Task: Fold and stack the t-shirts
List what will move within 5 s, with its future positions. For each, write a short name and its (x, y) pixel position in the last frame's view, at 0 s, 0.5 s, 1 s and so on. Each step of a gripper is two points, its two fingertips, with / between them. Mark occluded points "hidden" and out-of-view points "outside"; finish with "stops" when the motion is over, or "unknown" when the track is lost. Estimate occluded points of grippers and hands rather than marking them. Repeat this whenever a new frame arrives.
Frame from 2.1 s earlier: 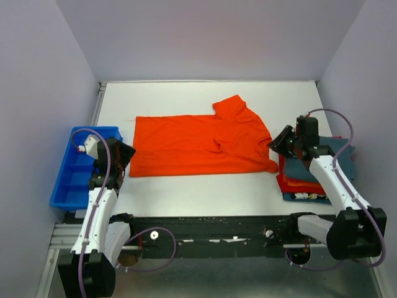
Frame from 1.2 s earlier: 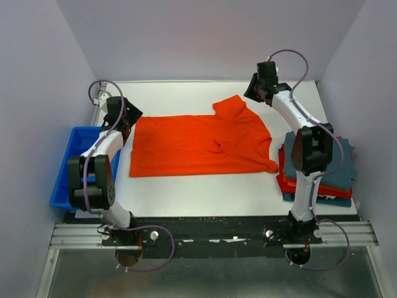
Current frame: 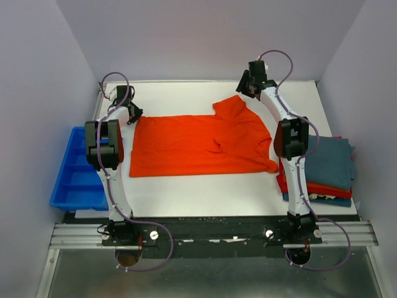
orange t-shirt: (204, 142) (204, 142) (204, 142) (204, 142) (204, 142) (203, 143) (203, 145) (203, 146) (203, 148) (202, 152) (202, 153)
robot's left gripper: (137, 118)/(139, 115) (140, 116)/(140, 116) (140, 116)/(140, 116) (139, 117)/(139, 117) (137, 118)/(137, 118) (135, 117)/(135, 117) (134, 120)/(134, 120) (132, 119)/(132, 119) (131, 123)/(131, 123) (132, 140)/(132, 140) (127, 139)/(135, 131)
robot's right gripper: (237, 90)/(245, 94) (243, 91)/(249, 95) (241, 102)/(246, 105) (243, 104)/(243, 104) (244, 105)/(244, 105) (246, 106)/(246, 106) (249, 106)/(249, 106) (251, 108)/(251, 108) (253, 115)/(253, 115) (256, 144)/(256, 144) (250, 139)/(258, 144)

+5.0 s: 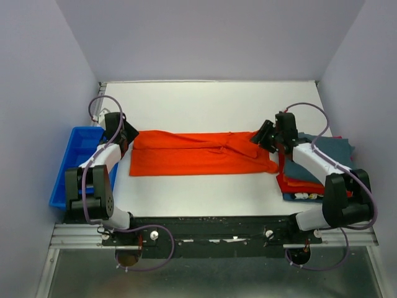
robot's left gripper: (127, 139)/(135, 131) (144, 131)/(150, 127) (144, 132)/(150, 127) (144, 132)/(149, 127) (144, 131)/(150, 127) (155, 132)/(161, 129) (197, 138)/(206, 138) (225, 143)/(234, 146) (226, 148)/(235, 152) (224, 155)/(233, 158) (222, 159)/(229, 161)
robot's right gripper: (250, 140)/(259, 145) (233, 127)/(242, 129) (228, 132)/(236, 133) (232, 135)/(232, 135) (231, 165)/(240, 166) (227, 137)/(236, 138) (249, 136)/(257, 139) (247, 139)/(251, 141) (252, 149)/(252, 149) (252, 163)/(252, 163) (251, 169)/(251, 169)

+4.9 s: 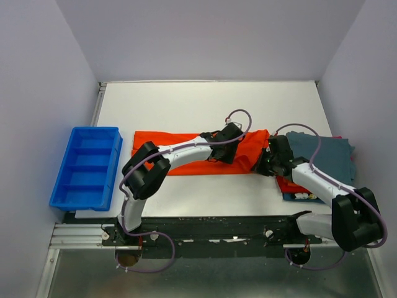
robot's left gripper: (222, 158)/(230, 161) (224, 163)/(224, 163) (216, 162)/(216, 162) (214, 162)/(218, 163) (211, 157)/(211, 157) (218, 138)/(218, 138) (214, 139)/(214, 139) (210, 130)/(212, 131) (171, 147)/(171, 147) (154, 139)/(154, 139) (151, 148)/(151, 148)
robot's right gripper: (251, 169)/(251, 169) (251, 169)/(251, 169) (250, 170)/(254, 171) (248, 165)/(253, 167) (252, 164)/(254, 166) (245, 167)/(245, 167) (248, 177)/(248, 177) (248, 151)/(248, 151) (258, 157)/(258, 157) (257, 155)/(257, 155) (256, 138)/(256, 138)

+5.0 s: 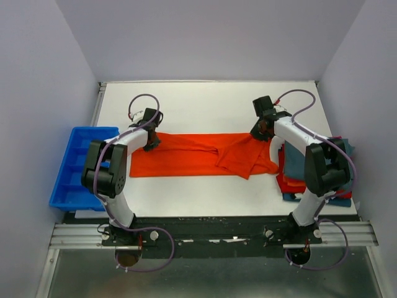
orange t-shirt: (202, 155) (200, 157) (198, 158) (199, 159) (200, 161) (202, 162) (202, 163) (200, 163) (200, 163) (200, 163) (196, 159)
robot's left gripper: (151, 148)/(151, 148) (146, 152)/(146, 152) (143, 155)/(143, 155) (143, 156)/(143, 156) (145, 165)/(145, 165) (159, 178)/(159, 178) (165, 167)/(167, 166) (184, 120)/(197, 117) (207, 118)/(214, 117) (209, 128)/(215, 127) (215, 125)/(215, 125)
robot's right gripper: (256, 138)/(256, 138) (259, 144)/(259, 144) (258, 135)/(258, 135) (252, 137)/(252, 137) (248, 135)/(248, 135) (229, 123)/(229, 123) (220, 111)/(222, 112) (233, 124)/(239, 129) (245, 140)/(252, 144) (245, 142)/(252, 146) (244, 145)/(251, 150)

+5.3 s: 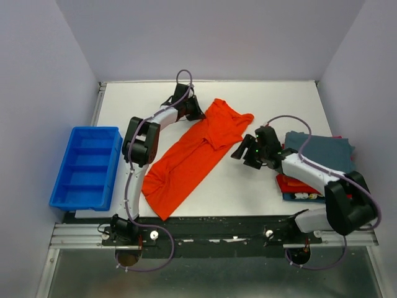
orange t-shirt: (194, 156) (184, 153) (178, 150) (197, 149) (210, 146) stops
robot's left gripper: (204, 117)/(204, 117) (183, 109)/(183, 109) (175, 106)/(175, 106) (177, 111)/(177, 111) (194, 104)/(194, 104) (183, 107)/(195, 100) (172, 129)/(186, 123) (174, 159)/(188, 155) (173, 180)/(185, 176) (172, 193)/(183, 190) (175, 199)/(182, 196)
robot's right gripper: (232, 156)/(243, 162) (203, 167)/(212, 171) (196, 168)/(197, 168) (215, 167)/(215, 167) (234, 160)/(234, 160) (236, 160)/(242, 162) (243, 169)/(249, 171) (242, 177)/(249, 179) (232, 195)/(237, 196) (233, 198)/(236, 199) (237, 201)/(237, 201)

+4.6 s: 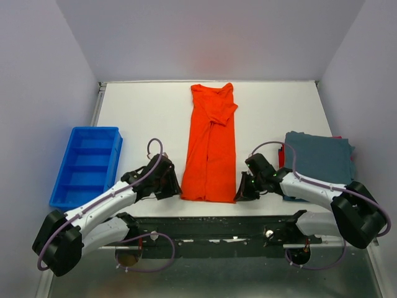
orange t-shirt: (210, 144) (212, 145) (212, 145) (214, 145) (215, 146) (215, 145) (215, 140) (215, 132) (214, 127) (214, 125) (215, 123)
robot's left gripper: (172, 195)/(182, 193) (176, 200)/(184, 198) (182, 198)/(188, 196) (189, 199)/(189, 199) (195, 199)/(195, 199) (201, 191)/(201, 191) (201, 179)/(201, 179) (195, 151)/(195, 151) (194, 130)/(194, 130) (196, 122)/(196, 122) (190, 122)/(202, 115)
robot's right gripper: (235, 199)/(235, 199) (237, 201)/(237, 201) (237, 201)/(237, 201) (240, 201)/(240, 201) (244, 200)/(244, 200) (242, 193)/(242, 193) (244, 181)/(244, 181) (243, 155)/(243, 155) (240, 136)/(240, 136) (239, 125)/(239, 125) (234, 120)/(243, 124)

